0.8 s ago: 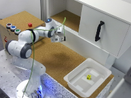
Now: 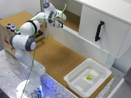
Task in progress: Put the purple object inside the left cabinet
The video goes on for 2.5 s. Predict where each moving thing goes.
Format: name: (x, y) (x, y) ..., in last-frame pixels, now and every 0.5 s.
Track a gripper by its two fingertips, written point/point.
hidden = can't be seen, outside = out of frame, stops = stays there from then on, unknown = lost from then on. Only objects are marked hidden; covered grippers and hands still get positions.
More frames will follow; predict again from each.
small purple object: (60, 21) (63, 21) (65, 22) (67, 22) stops
gripper: (61, 20)/(59, 20) (66, 18)/(64, 17) (67, 20)/(65, 19) (67, 20)/(65, 19) (68, 20)/(63, 18) (64, 22)/(59, 20)

